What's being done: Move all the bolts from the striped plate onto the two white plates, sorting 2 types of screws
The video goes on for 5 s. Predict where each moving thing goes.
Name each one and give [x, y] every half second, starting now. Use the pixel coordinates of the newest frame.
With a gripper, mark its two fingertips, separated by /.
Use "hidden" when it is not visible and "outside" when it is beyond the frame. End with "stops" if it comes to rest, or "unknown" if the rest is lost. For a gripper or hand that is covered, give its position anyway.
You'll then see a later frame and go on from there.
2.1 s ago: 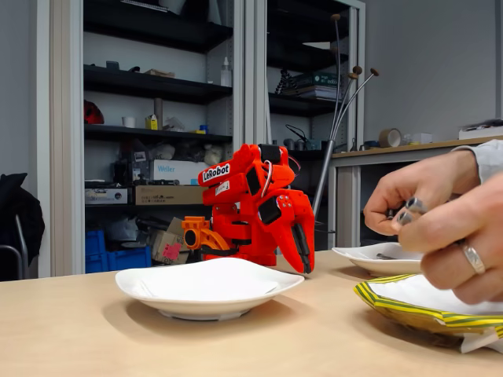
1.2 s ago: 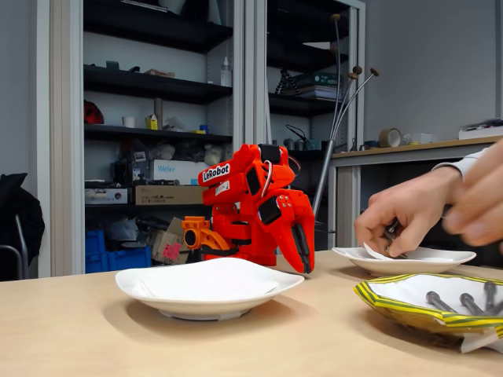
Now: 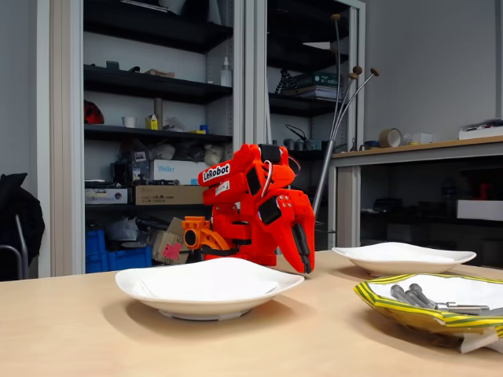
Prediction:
short silver bolt: [467, 309] [467, 309] [467, 309] [467, 309] [467, 309] [467, 309] [467, 309] [467, 309] [467, 309] [465, 309] [455, 307]
gripper: [308, 275]/[308, 275] [308, 275]/[308, 275] [308, 275]/[308, 275] [308, 275]/[308, 275] [317, 237]/[317, 237] [361, 207]/[361, 207] [431, 192]/[428, 177] [422, 237]/[421, 233] [439, 282]/[459, 274] [454, 302]/[471, 297] [458, 321]/[460, 321]

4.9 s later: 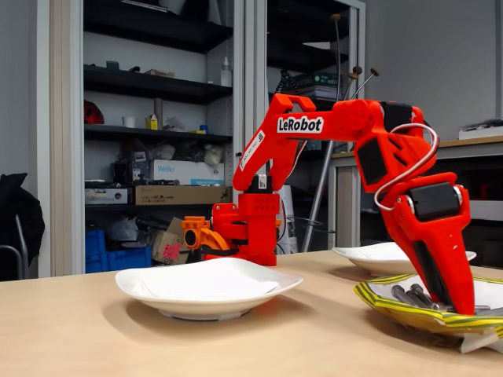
short silver bolt: [457, 308] [446, 295] [427, 268] [405, 243] [407, 225] hidden hidden hidden hidden hidden hidden
gripper: [454, 321]/[462, 320] [449, 308]/[449, 308] [440, 271]/[440, 271] [400, 253]/[400, 253] [411, 230]/[411, 230] [409, 240]/[409, 240] [419, 241]/[407, 245] [446, 228]/[444, 226] [450, 278]/[436, 281] [466, 304]/[455, 307] [474, 311]/[467, 313]

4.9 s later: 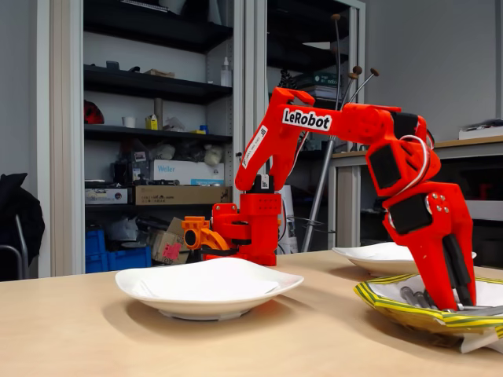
short silver bolt: [473, 308] [459, 281] [445, 255] [431, 229] [396, 253] [389, 258] stops
short silver bolt: hidden hidden hidden [444, 301] [444, 301] [444, 301] [444, 301] [447, 302] [463, 306] [479, 309] [468, 288]
short silver bolt: hidden hidden hidden [454, 311] [454, 311] [454, 311] [454, 311] [457, 311] [473, 312] [490, 312] [489, 312]
long grey bolt: [413, 300] [414, 300] [414, 300] [414, 300] [414, 300] [414, 300] [414, 300] [417, 302] [430, 303] [443, 304] [440, 303]
long grey bolt: [424, 302] [424, 302] [425, 302] [425, 302] [425, 302] [425, 302] [425, 302] [428, 302] [441, 304] [454, 306] [452, 305]
long grey bolt: [432, 300] [433, 300] [433, 300] [434, 300] [434, 300] [434, 300] [434, 300] [436, 300] [449, 303] [462, 305] [460, 305]
gripper: [472, 312]/[464, 315] [467, 307]/[466, 307] [444, 248]/[443, 248] [424, 228]/[423, 228] [419, 227]/[409, 231] [450, 241]/[440, 243] [440, 285]/[430, 287] [434, 298]/[426, 299] [443, 311]/[434, 313] outside/[492, 343] [481, 327]/[480, 327]

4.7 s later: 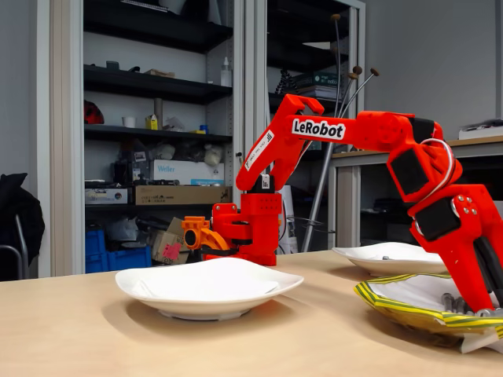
short silver bolt: [485, 311] [457, 273] [428, 235] hidden hidden hidden hidden hidden hidden hidden hidden
short silver bolt: [497, 313] [484, 311] [472, 310] [468, 309] [466, 308] [465, 308] [465, 308] [464, 308] [458, 281] [452, 253] [446, 226]
long grey bolt: [449, 304] [435, 303] [421, 301] stops
long grey bolt: [460, 306] [446, 305] [433, 303] stops
long grey bolt: [468, 306] [454, 304] [441, 302] stops
gripper: [499, 335]/[487, 339] [467, 314]/[466, 314] [430, 243]/[429, 244] [438, 236]/[437, 236] [437, 235]/[425, 239] [476, 261]/[481, 257] [461, 290]/[465, 288] [450, 314]/[453, 315] [443, 311]/[444, 311] [435, 265]/[435, 265] [433, 226]/[432, 226]

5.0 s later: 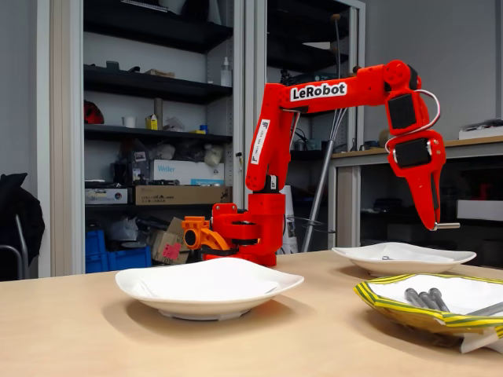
short silver bolt: [446, 226] [426, 242] [407, 258] stops
long grey bolt: [485, 312] [485, 312] [485, 312] [485, 312] [485, 312] [487, 315] [467, 291] [447, 268] [415, 265] [397, 283] [395, 293]
long grey bolt: [418, 301] [418, 301] [418, 301] [418, 301] [418, 301] [420, 302] [430, 302] [439, 302] [445, 302] stops
long grey bolt: [430, 302] [430, 302] [430, 302] [430, 302] [430, 302] [432, 302] [441, 303] [450, 303] [456, 304] stops
long grey bolt: [440, 302] [440, 302] [440, 302] [440, 302] [440, 302] [442, 302] [453, 302] [464, 302] [471, 302] stops
gripper: [433, 226]/[432, 226] [415, 231]/[409, 233] [446, 224]/[443, 225] [489, 267]/[492, 264] [471, 312]/[484, 307] [474, 328]/[484, 327] [472, 324]/[472, 324] [444, 277]/[444, 277] [398, 249]/[398, 249] [414, 261]/[414, 261] [398, 280]/[396, 283]

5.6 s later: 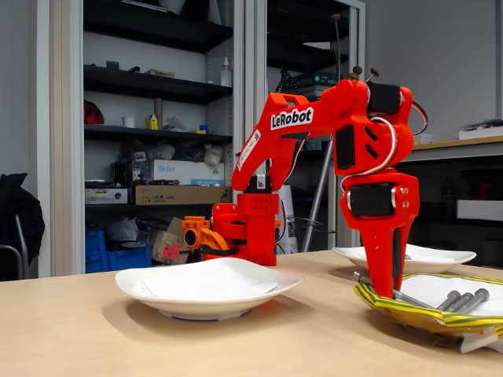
long grey bolt: [394, 293] [373, 260] [259, 247] [205, 293] [199, 295] stops
long grey bolt: [446, 302] [446, 302] [446, 302] [446, 302] [446, 302] [446, 303] [451, 305] [444, 302] [419, 274] [343, 253] [237, 246]
long grey bolt: [458, 304] [458, 304] [458, 304] [458, 304] [458, 304] [458, 304] [463, 306] [456, 306] [427, 279] [349, 261] [243, 258]
long grey bolt: [472, 302] [472, 302] [472, 302] [472, 302] [472, 302] [473, 303] [483, 304] [482, 304] [460, 303] [449, 302] [448, 302]
gripper: [392, 297]/[391, 298] [374, 268]/[374, 268] [265, 251]/[265, 251] [242, 262]/[232, 264] [430, 253]/[438, 249] [442, 282]/[458, 280] [440, 312]/[456, 313] [450, 313]/[451, 313] [428, 288]/[428, 288] [367, 243]/[368, 243] [258, 248]/[258, 248]

